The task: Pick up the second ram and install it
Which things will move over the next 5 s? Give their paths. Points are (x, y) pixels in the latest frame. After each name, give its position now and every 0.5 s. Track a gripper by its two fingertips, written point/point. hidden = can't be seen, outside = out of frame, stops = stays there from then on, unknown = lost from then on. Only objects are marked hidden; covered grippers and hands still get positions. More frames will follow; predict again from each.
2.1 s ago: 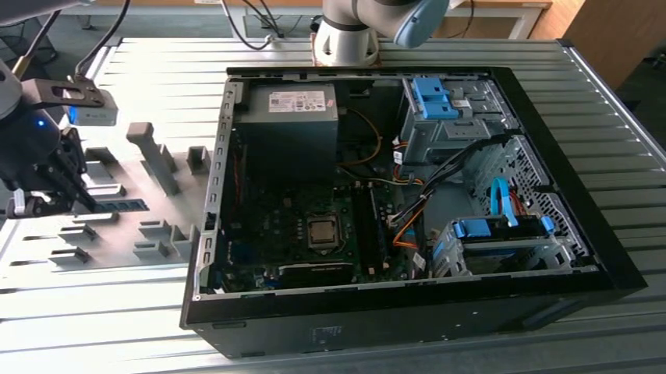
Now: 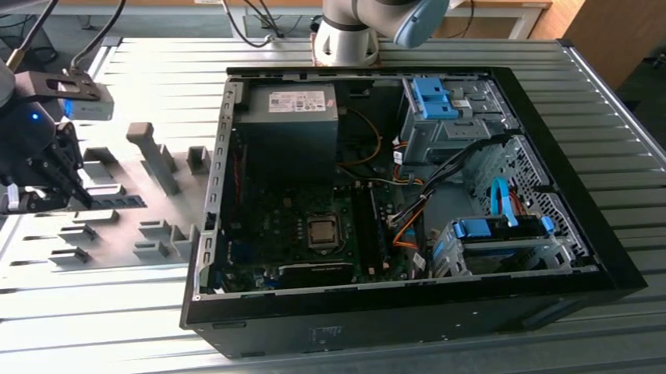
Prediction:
green RAM stick: (91, 204) (90, 202) (89, 201) (88, 200) (88, 199) (87, 198) (86, 197) (84, 195) (80, 192) stops
gripper: (87, 210)/(86, 213) (86, 209)/(85, 211) (85, 208)/(84, 211) (84, 207)/(83, 210) (83, 206)/(82, 209) (82, 205)/(81, 208) (82, 205)/(81, 207) (79, 202)/(78, 205) (76, 199)/(75, 202) stops

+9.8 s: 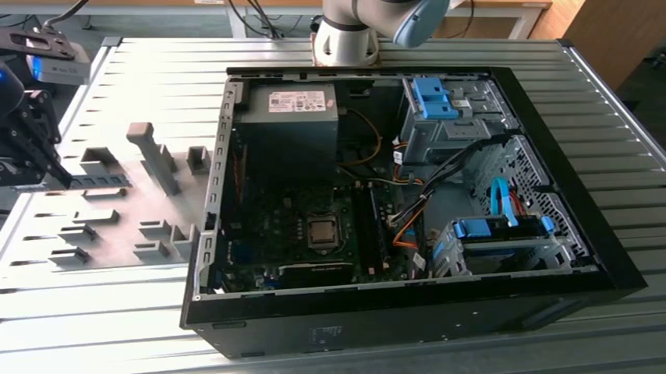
green RAM stick: (71, 182) (70, 182) (70, 181) (69, 180) (68, 179) (66, 177) (65, 176) (63, 174) stops
gripper: (67, 190)/(66, 193) (66, 189)/(65, 192) (65, 189)/(64, 192) (65, 188)/(64, 191) (65, 188)/(64, 191) (63, 186)/(62, 189) (61, 184)/(60, 187) (60, 183)/(58, 186) stops

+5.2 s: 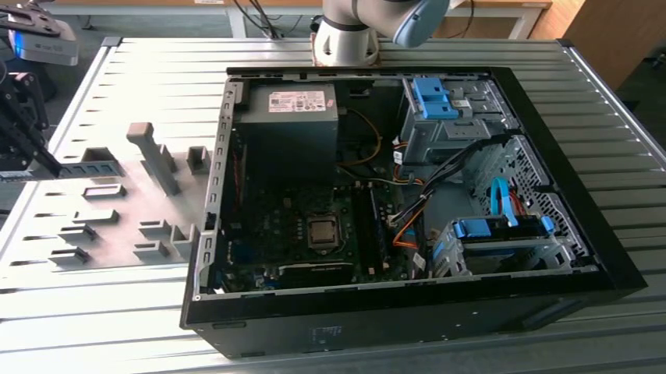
green RAM stick: (59, 170) (58, 169) (57, 168) (55, 165) (53, 163) (50, 161) (48, 158) (41, 152) (32, 143) (23, 134) (16, 125)
gripper: (56, 179)/(54, 182) (54, 178)/(53, 181) (52, 176)/(51, 179) (50, 174)/(49, 177) (48, 172)/(47, 175) (46, 170)/(45, 173) (43, 167)/(42, 170) (38, 162)/(37, 165) (29, 153)/(28, 156) (20, 144)/(18, 147) (11, 136)/(9, 139)

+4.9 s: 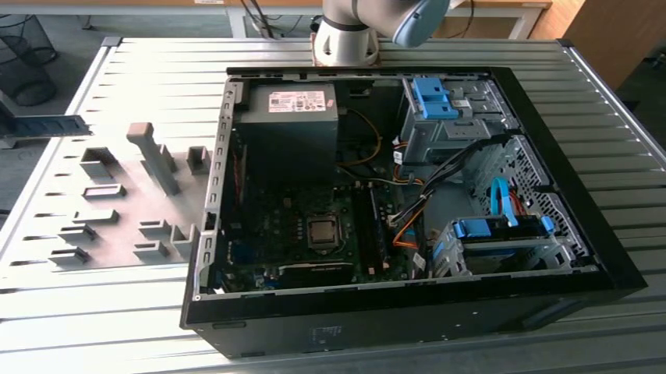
green RAM stick: (17, 127) (11, 120) (5, 114) (5, 112) (6, 112) (8, 112) (9, 112) (13, 112) (18, 112) (24, 111) (28, 111)
gripper: (13, 137)/(11, 141) (5, 129)/(3, 133) (1, 126)/outside (2, 126)/outside (4, 126)/(2, 129) (5, 126)/(3, 129) (7, 126)/(5, 129) (11, 126)/(9, 129) (17, 125)/(15, 129) (23, 125)/(21, 128) (28, 125)/(26, 128)

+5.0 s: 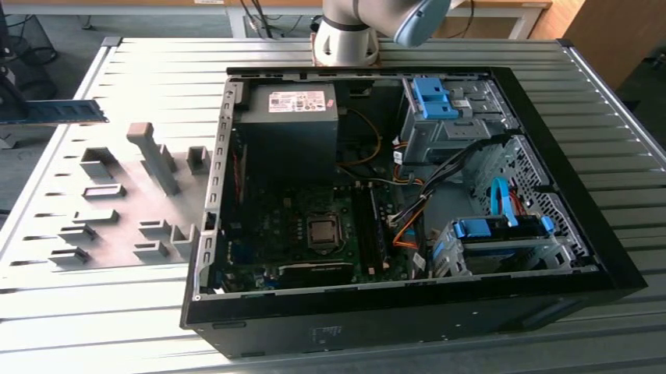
green RAM stick: (28, 111) (33, 111) (36, 111) (38, 111) (41, 111) (43, 111) (46, 111) (49, 111) (51, 111) stops
gripper: (28, 125)/(26, 128) (31, 125)/(30, 128) (34, 125)/(32, 128) (36, 125)/(35, 128) (39, 125)/(37, 128) (42, 125)/(41, 128) (45, 125)/(43, 128) (48, 125)/(46, 128) (50, 124)/(48, 128) stops

